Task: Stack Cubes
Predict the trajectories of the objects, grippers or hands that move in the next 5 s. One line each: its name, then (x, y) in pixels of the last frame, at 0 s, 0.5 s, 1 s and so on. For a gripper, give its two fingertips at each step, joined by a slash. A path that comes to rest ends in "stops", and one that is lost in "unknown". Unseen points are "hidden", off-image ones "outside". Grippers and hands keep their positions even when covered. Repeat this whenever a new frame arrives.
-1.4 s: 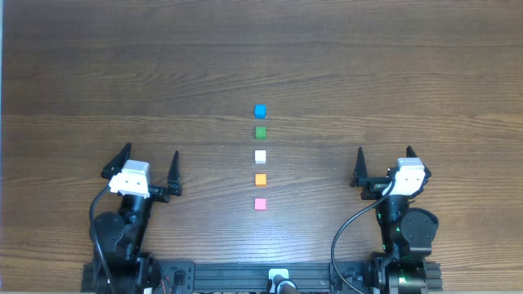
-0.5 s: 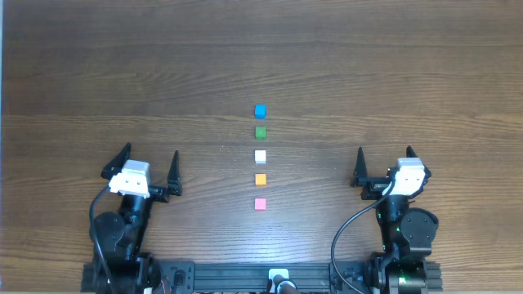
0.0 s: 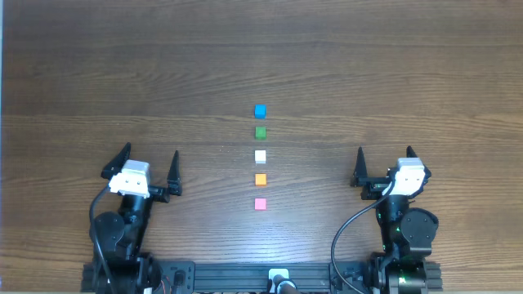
robot's left gripper: (131, 145)/(175, 153) (135, 147)/(178, 157) (128, 140)/(179, 163) (197, 123)/(242, 134) (236, 184)/(281, 186) (245, 206)/(284, 203) (243, 210)/(281, 206) (248, 207)/(273, 206) (250, 207)/(269, 207) (255, 207)/(263, 207) (257, 200)/(266, 200)

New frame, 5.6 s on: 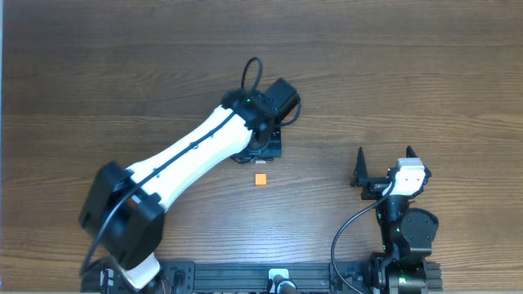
robot's left gripper: (256, 154)/(264, 154) (257, 157)/(265, 157) (257, 156)/(266, 156) (257, 155)/(266, 155) (257, 155)/(265, 155) (255, 156)/(267, 156) (245, 160)/(275, 159) (253, 183)/(283, 184) (253, 188)/(279, 188) (258, 186)/(269, 187) (259, 187)/(267, 187)

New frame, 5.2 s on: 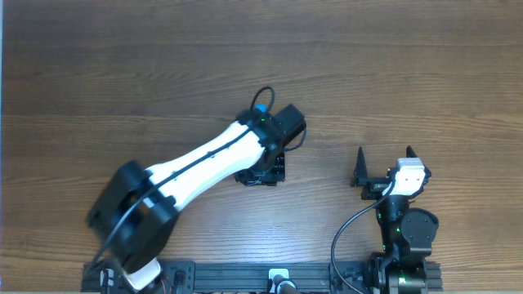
robot's left gripper: (258, 183)/(266, 183) (258, 153)/(266, 153) (257, 154)/(265, 154) (257, 156)/(265, 156) (257, 156)/(265, 156) (257, 156)/(265, 156) (255, 156)/(267, 156) (243, 151)/(281, 151) (170, 107)/(219, 101) (100, 120)/(160, 118) (81, 151)/(140, 157)

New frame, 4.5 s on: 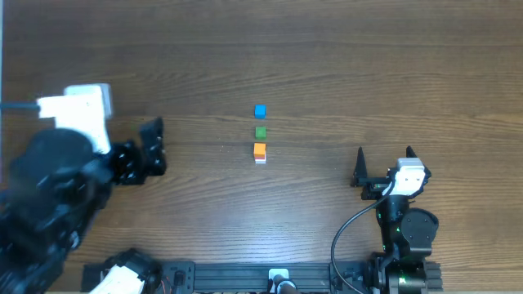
robot's left gripper: (100, 120)/(160, 118) (81, 151)/(140, 157) (123, 150)/(171, 163) (138, 141)/(183, 157) (145, 144)/(187, 158) stops
robot's right gripper: (362, 149)/(407, 147) (362, 149)/(407, 147) (362, 149)/(407, 147) (362, 149)/(407, 147) (362, 149)/(407, 147) (362, 149)/(407, 147) (362, 149)/(407, 147) (364, 142)/(412, 138) (377, 121)/(438, 105) (330, 35)/(378, 29) (254, 78)/(296, 72)

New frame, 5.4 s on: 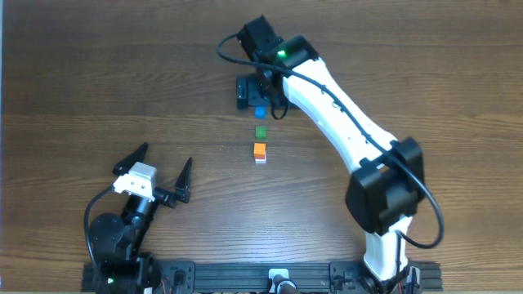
green cube: (261, 133) (261, 133) (261, 133) (261, 133) (261, 133) hidden hidden hidden (262, 148) stops
robot's right gripper: (247, 102)/(286, 101) (235, 126)/(272, 124) (238, 132)/(274, 129) (245, 130)/(274, 129) (253, 131)/(269, 130) (260, 131)/(262, 131) (261, 131)/(262, 131) (266, 117)/(268, 117) (262, 146)/(265, 146) (259, 143)/(262, 143) (258, 142)/(261, 142)

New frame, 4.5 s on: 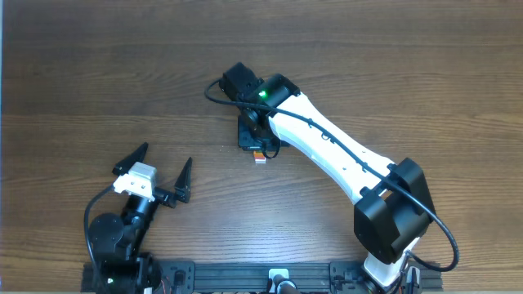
robot's right gripper: (259, 143)/(262, 143) (258, 142)/(261, 142) (258, 145)/(261, 145) (257, 144)/(260, 144) (257, 144)/(260, 144) (252, 145)/(265, 145) (243, 145)/(276, 145) (240, 119)/(281, 119) (245, 115)/(281, 113) (247, 113)/(280, 112) (254, 112)/(275, 112)

